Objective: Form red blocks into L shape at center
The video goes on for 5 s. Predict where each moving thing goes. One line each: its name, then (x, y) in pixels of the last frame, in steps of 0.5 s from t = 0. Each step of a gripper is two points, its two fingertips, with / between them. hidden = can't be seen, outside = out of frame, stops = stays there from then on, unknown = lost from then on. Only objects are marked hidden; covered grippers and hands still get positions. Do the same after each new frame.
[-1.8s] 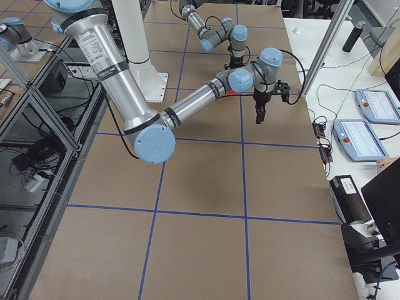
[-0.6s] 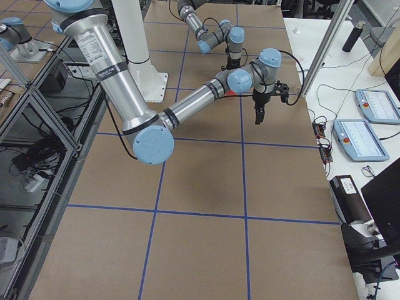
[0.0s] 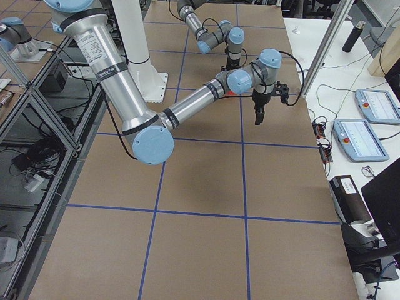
robot's left gripper: (226, 80)/(234, 80) (226, 80)/(234, 79) (225, 79)/(235, 79) (224, 78)/(237, 78) (226, 74)/(239, 73) (226, 70)/(239, 69) (223, 67)/(235, 69) (223, 64)/(234, 66) (228, 62)/(236, 64) (230, 60)/(239, 62) (229, 63)/(233, 65)

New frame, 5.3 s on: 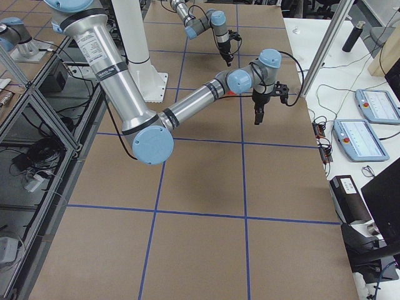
robot's left gripper: (228, 66)/(228, 66) (224, 71)/(224, 71) (225, 76)/(225, 76) (226, 76)/(226, 76) (227, 76)/(227, 76) (229, 79)/(229, 79) (231, 79)/(231, 79) (232, 79)/(232, 79) (232, 80)/(232, 80) (236, 78)/(236, 78) (237, 74)/(237, 74)

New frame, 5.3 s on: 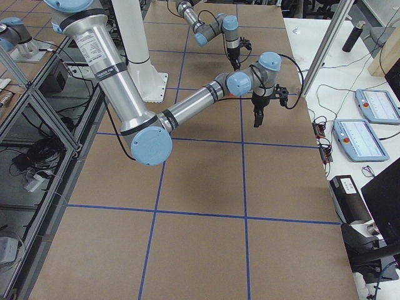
robot's left gripper: (235, 74)/(235, 74) (228, 78)/(228, 78) (219, 83)/(220, 83) (218, 85)/(218, 85) (219, 85)/(219, 85) (220, 84)/(220, 84) (220, 85)/(220, 85) (221, 85)/(221, 85) (222, 85)/(222, 85) stops

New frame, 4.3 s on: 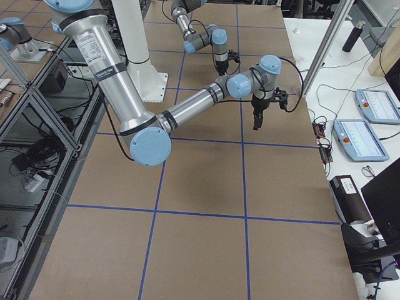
robot's left gripper: (223, 85)/(223, 85) (224, 85)/(224, 85) (225, 85)/(225, 85) (225, 85)/(225, 85) (219, 74)/(219, 74) (218, 54)/(218, 54) (235, 23)/(234, 31) (243, 1)/(241, 9) outside outside outside
robot's right gripper: (255, 115)/(255, 129) (255, 115)/(255, 129) (255, 115)/(255, 130) (255, 115)/(255, 130) (255, 115)/(255, 129) (255, 115)/(256, 129) (257, 127)/(260, 142) (253, 146)/(257, 164) (243, 169)/(245, 189) (237, 180)/(239, 200) (236, 182)/(237, 203)

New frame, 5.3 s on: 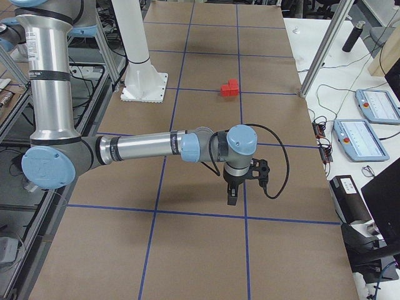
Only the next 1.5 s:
robot's right gripper: (232, 180)/(231, 202) (222, 186)/(223, 209) (219, 188)/(220, 211) (219, 188)/(220, 210)

